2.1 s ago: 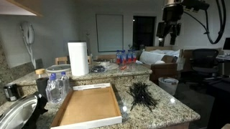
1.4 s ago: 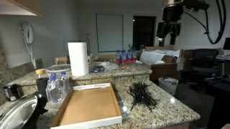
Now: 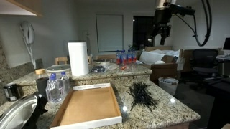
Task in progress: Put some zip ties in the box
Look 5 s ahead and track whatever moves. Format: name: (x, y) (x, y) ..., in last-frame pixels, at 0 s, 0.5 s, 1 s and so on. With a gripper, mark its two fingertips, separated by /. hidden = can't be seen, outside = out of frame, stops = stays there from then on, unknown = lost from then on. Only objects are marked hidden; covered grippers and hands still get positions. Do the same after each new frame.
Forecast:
gripper: (163, 45)/(152, 46) (147, 55)/(136, 56) (148, 65)/(138, 66) (148, 67)/(137, 68) (146, 72)/(136, 73) (143, 79)/(133, 81) (143, 86)/(133, 87) (143, 90)/(133, 91) (141, 91)/(137, 92) (139, 91)/(138, 91) (139, 90)/(138, 90)

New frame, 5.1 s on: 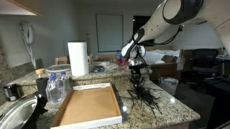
bunch of black zip ties: (141, 92) (141, 84) (141, 75) (136, 73) (129, 73) (122, 72) (111, 82) (99, 93) (94, 99) (91, 103) (91, 104)
gripper: (139, 89)/(138, 90) (140, 84)/(139, 84) (142, 76)/(141, 76) (141, 70)/(140, 71) (134, 70)/(133, 70) (122, 71)/(121, 71) (110, 75)/(109, 75) (97, 86)/(96, 86) (90, 93)/(89, 93) (89, 93)/(82, 95) (85, 94)/(71, 95)

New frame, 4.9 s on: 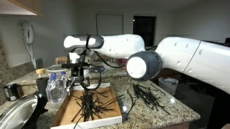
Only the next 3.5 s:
gripper: (85, 94)/(72, 96) (81, 91)/(69, 90) (80, 85)/(71, 85) (80, 78)/(74, 76) (80, 72)/(72, 71) (88, 60)/(77, 64) (94, 46)/(81, 53) (92, 35)/(77, 41)

